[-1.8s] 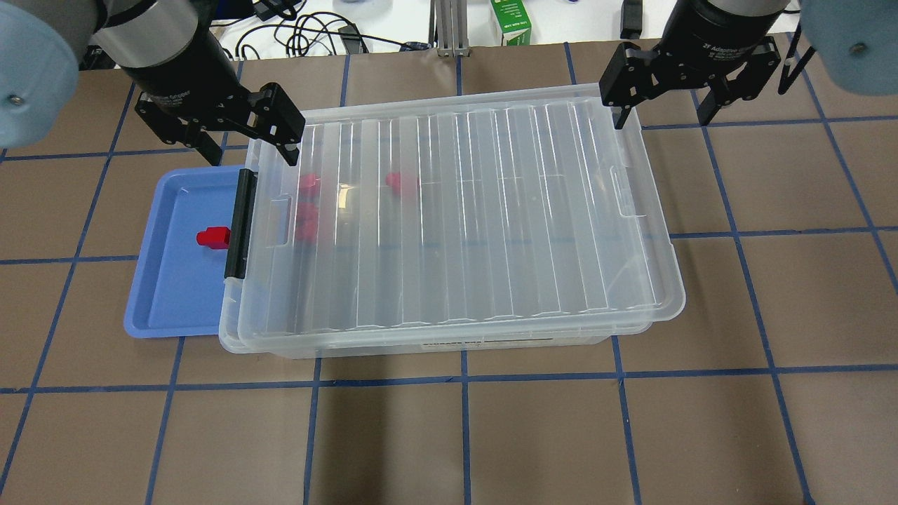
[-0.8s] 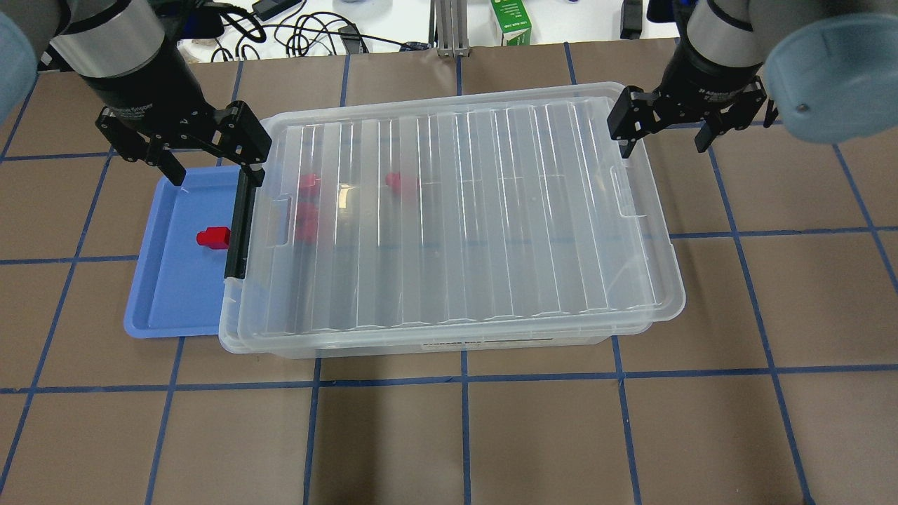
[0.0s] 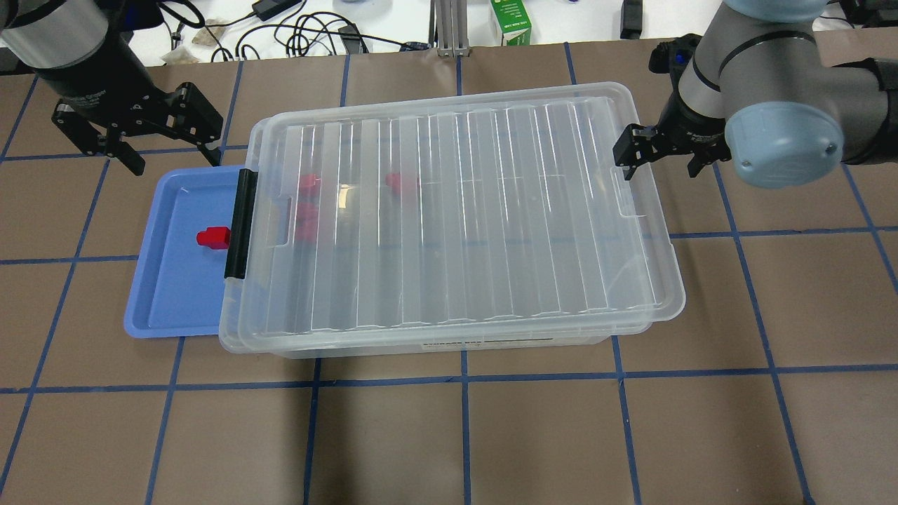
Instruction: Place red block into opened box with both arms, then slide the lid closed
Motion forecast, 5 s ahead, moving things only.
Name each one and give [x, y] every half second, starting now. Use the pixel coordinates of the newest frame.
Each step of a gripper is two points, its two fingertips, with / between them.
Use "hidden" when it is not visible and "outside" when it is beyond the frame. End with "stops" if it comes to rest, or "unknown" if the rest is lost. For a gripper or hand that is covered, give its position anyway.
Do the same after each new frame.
red block: [213, 238] [213, 238] [213, 238] [213, 238] [213, 238] [213, 238] [213, 238] [212, 238] [203, 231] [175, 201] [180, 169]
clear plastic lid: [455, 210] [457, 210] [470, 209] [490, 209] [511, 209] [534, 209] [558, 210] [579, 210] [591, 210] [599, 210] [600, 209]
robot's left gripper: [146, 170]/[216, 161] [118, 175]/[184, 152] [125, 192]/[179, 159] [146, 220]/[189, 182] [168, 240]/[205, 202] [183, 249]/[218, 214] [192, 253]/[225, 218] [197, 255]/[228, 224] [198, 242]/[212, 230] [166, 210]/[184, 199] [167, 172]/[188, 162]
robot's right gripper: [629, 173]/[689, 172] [630, 174]/[689, 172] [652, 172]/[712, 170] [676, 171]/[735, 168] [698, 171]/[758, 167] [720, 171]/[780, 166] [743, 171]/[804, 166] [768, 174]/[829, 167] [779, 175]/[841, 167] [789, 176]/[851, 170] [794, 169]/[858, 163]

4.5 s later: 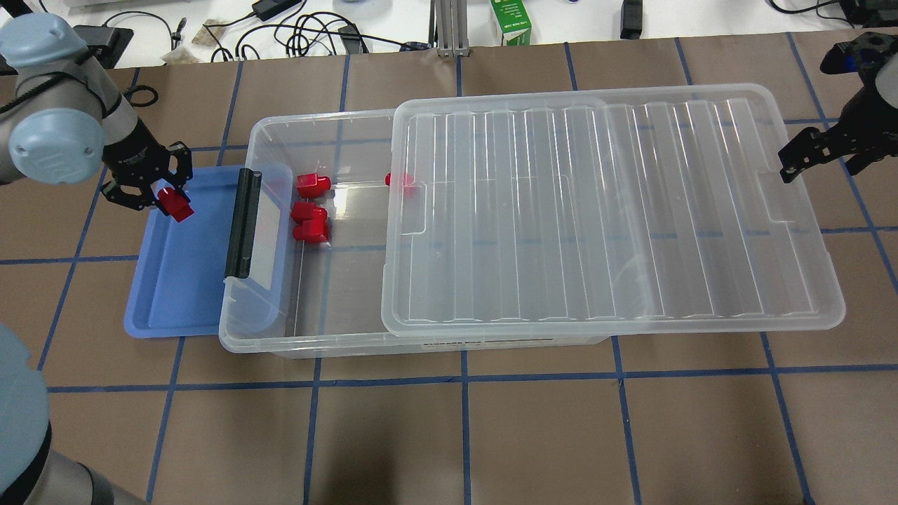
red block: [175, 203] [176, 169] [246, 165] [288, 192] [314, 215] [328, 227] [337, 233] [344, 237] [349, 242] stops
robot's left gripper: [168, 212]/[185, 201] [165, 174]/[185, 163] [242, 171]/[264, 164] [291, 200]/[313, 195] [309, 222]/[329, 219] [325, 231]/[345, 228] [332, 234]/[351, 231] [338, 240]/[355, 237] [334, 242]/[362, 237] [318, 225]/[366, 217] [297, 195]/[351, 186]
robot's right gripper: [789, 176]/[851, 169] [793, 170]/[857, 164] [824, 149]/[895, 143] [861, 144]/outside [783, 132]/[868, 131] [661, 124]/[741, 128] [641, 125]/[719, 128] stops

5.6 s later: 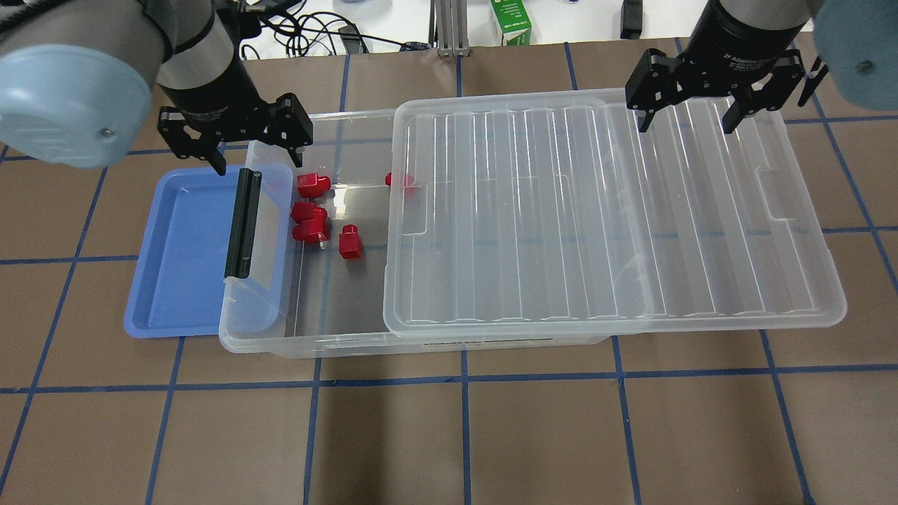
clear plastic lid: [600, 209] [600, 209] [600, 209] [600, 209] [600, 209] [600, 209] [594, 209] [567, 209] [523, 208] [480, 209] [454, 210]
robot's left gripper: [229, 171]/[298, 163] [201, 201]/[277, 193] [174, 214]/[251, 216] [157, 213]/[234, 212] [161, 218]/[237, 216] [175, 217]/[250, 215] stops
robot's right gripper: [645, 125]/[724, 127] [717, 123]/[798, 117] [838, 136]/outside outside [863, 195]/outside [834, 207]/[897, 205] [801, 200]/[861, 198] [769, 195]/[828, 192] [725, 187]/[785, 187] [680, 182]/[740, 183] [653, 179]/[713, 179]

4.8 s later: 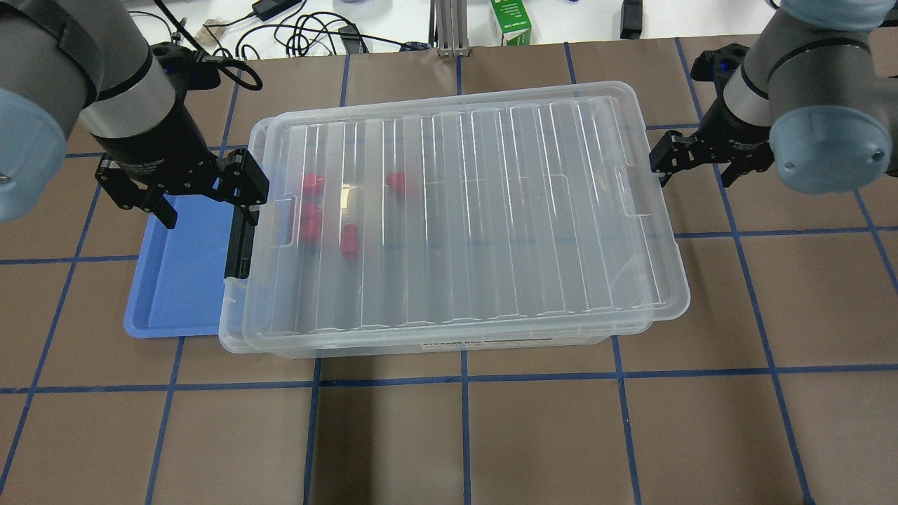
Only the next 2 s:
robot's right gripper: [663, 181]/[723, 182] [654, 173]/[714, 172] [680, 115]/[748, 114] [693, 94]/[773, 94] [627, 110]/[705, 108]

